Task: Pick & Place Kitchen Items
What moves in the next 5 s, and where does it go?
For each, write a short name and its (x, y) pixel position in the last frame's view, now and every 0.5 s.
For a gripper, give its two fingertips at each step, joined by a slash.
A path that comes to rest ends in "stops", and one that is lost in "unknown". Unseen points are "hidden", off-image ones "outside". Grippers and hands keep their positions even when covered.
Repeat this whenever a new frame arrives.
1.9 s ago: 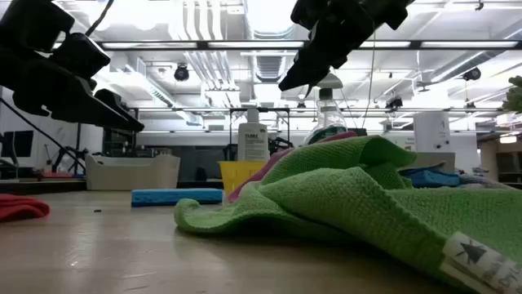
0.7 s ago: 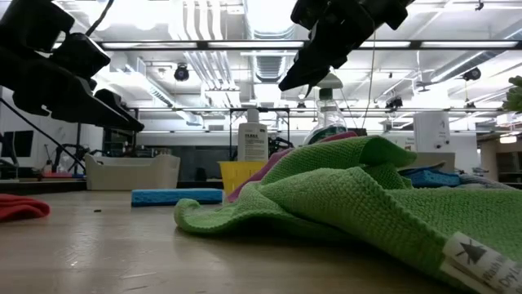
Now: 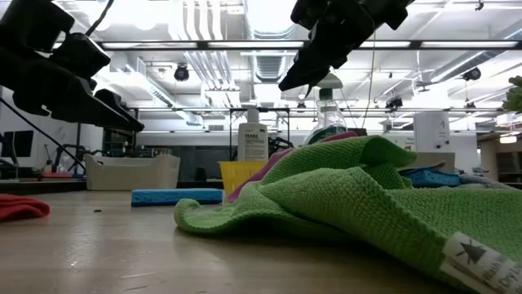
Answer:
robot's left gripper: (143, 127)/(126, 124) (144, 124)/(129, 119) (145, 123)/(134, 111) (146, 120)/(135, 105) (156, 95)/(147, 83) (160, 68)/(151, 52) (159, 49)/(147, 31) (161, 63)/(151, 48) (160, 87)/(156, 75) stops
robot's right gripper: (289, 75)/(281, 87) (285, 71)/(278, 84) outside/(243, 6) outside (237, 37)/(242, 51) (287, 110)/(284, 118) (291, 61)/(286, 75) (303, 74)/(298, 86) (312, 96)/(308, 106) (335, 117)/(330, 129) (336, 137)/(331, 147)

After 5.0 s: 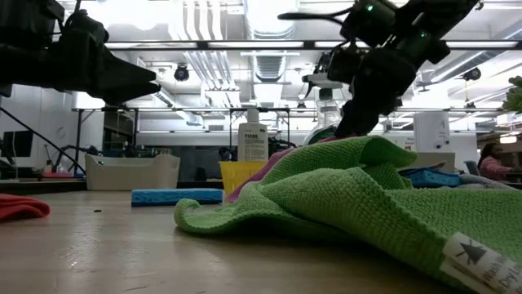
pink cloth: (298, 165) (297, 169) (298, 172) (292, 146) (280, 101) (278, 43) (300, 34) (335, 65) (364, 85) (357, 89) (336, 88)
robot's left gripper: (160, 87)/(155, 76) (160, 88)/(155, 77) (160, 88)/(155, 77) (160, 88)/(155, 77) (160, 88)/(155, 77) (160, 85)/(155, 74) (160, 85)/(155, 73) (161, 85)/(155, 73) (160, 85)/(155, 73) (161, 83)/(155, 71) (161, 74)/(155, 60)
robot's right gripper: (336, 137)/(331, 147) (339, 148)/(334, 158) (344, 153)/(342, 155) (343, 151)/(343, 151) (320, 103)/(319, 103) (291, 42)/(291, 42) (324, 26)/(324, 26) (355, 62)/(355, 62) (385, 77)/(385, 77) (372, 84)/(372, 84) (348, 81)/(348, 81)

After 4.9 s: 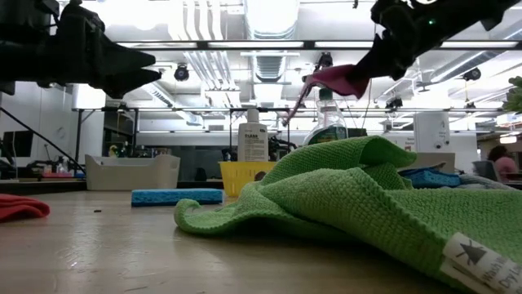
pink cloth: (329, 87) (361, 95) (386, 110) (396, 133) (395, 145) (394, 143) (390, 151) (387, 158) stops
robot's left gripper: (161, 74)/(155, 60) (161, 75)/(155, 60) (161, 75)/(155, 60) (161, 75)/(155, 60) (161, 75)/(154, 61) (161, 77)/(154, 63) (161, 78)/(154, 64) (161, 77)/(153, 63) (160, 55)/(145, 34) (160, 60)/(154, 41) (161, 70)/(153, 52)
robot's right gripper: (346, 79)/(346, 79) (379, 90)/(379, 90) (399, 95)/(399, 95) (407, 128)/(407, 128) (394, 132)/(394, 132) (384, 128)/(392, 122) (386, 116)/(396, 109) (352, 96)/(357, 101) (305, 17)/(303, 35) (313, 29)/(305, 50) (308, 51)/(302, 74)

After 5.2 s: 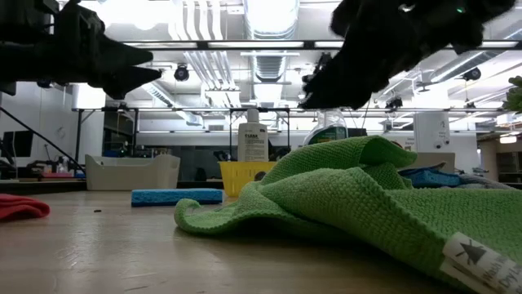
gray cloth: (408, 187) (408, 187) (408, 187) (383, 180) (330, 121) (303, 106) (308, 106) (294, 90) (294, 91) (291, 92) (286, 94)
blue sponge: (431, 179) (431, 179) (431, 179) (426, 179) (377, 116) (346, 110) (303, 107) (247, 183) (244, 192) stops
blue scrub sponge: (413, 174) (413, 174) (413, 174) (409, 173) (380, 117) (352, 112) (346, 112) (330, 97) (332, 77) (330, 73) (326, 79)
robot's left gripper: (161, 73)/(152, 57) (161, 72)/(152, 58) (161, 70)/(152, 55) (161, 65)/(152, 52) (161, 63)/(152, 50) (161, 62)/(151, 48) (161, 61)/(152, 48) (160, 59)/(151, 45) (160, 56)/(149, 41) stops
robot's right gripper: (305, 94)/(303, 110) (327, 163)/(320, 157) (324, 179)/(320, 176) (312, 154)/(312, 154) (311, 44)/(311, 44) (311, 19)/(311, 19) (320, 14)/(320, 14) outside (295, 8)/(295, 8) (294, 11)/(294, 11) (297, 18)/(297, 18)

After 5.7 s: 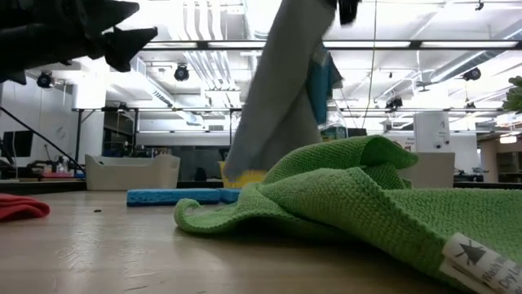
gray cloth: (279, 96) (272, 101) (272, 99) (271, 98) (269, 98) (268, 97) (244, 92) (214, 86) (184, 92) (193, 91) (201, 90)
blue scrub sponge: (320, 88) (308, 103) (303, 106) (301, 105) (299, 104) (297, 102) (276, 89) (250, 72) (215, 74) (224, 84) (238, 94)
robot's left gripper: (157, 29)/(140, 6) (206, 27)/(191, 1) (256, 30)/(243, 4) (274, 51)/(270, 32) (259, 52)/(255, 38) (267, 52)/(258, 39) (266, 42)/(265, 41) (219, 14)/(219, 14) (199, 25)/(199, 25) (201, 24)/(201, 24) (213, 31)/(213, 31)
robot's right gripper: outside (274, 5)/(274, 5) (271, 11)/(271, 11) (271, 9)/(271, 9) (271, 10)/(271, 10) (270, 7)/(270, 7) (269, 4)/(269, 4) (274, 6)/(274, 7) (274, 50)/(279, 56) (244, 63)/(256, 71) (233, 56)/(244, 69)

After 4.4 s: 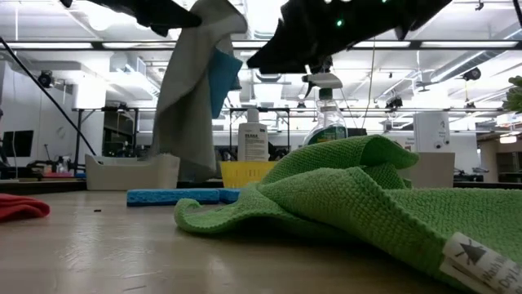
gray cloth: (191, 91) (201, 91) (205, 83) (209, 75) (210, 62) (220, 47) (212, 42) (279, 53) (327, 70) (355, 82) (346, 82)
blue scrub sponge: (222, 82) (233, 88) (255, 118) (277, 148) (285, 149) hidden hidden hidden hidden hidden hidden
robot's left gripper: (201, 24)/(201, 24) (211, 30)/(211, 30) (215, 27)/(215, 27) (212, 3)/(212, 3) outside outside outside outside outside (340, 3)/(340, 2) outside
robot's right gripper: (248, 65)/(259, 71) (235, 56)/(245, 68) (242, 68)/(245, 71) (274, 123)/(274, 123) (295, 127)/(295, 127) (319, 106)/(326, 113) (321, 99)/(331, 105) (350, 113)/(360, 114) (370, 21)/(372, 40) (365, 10)/(370, 27) (344, 36)/(347, 40)

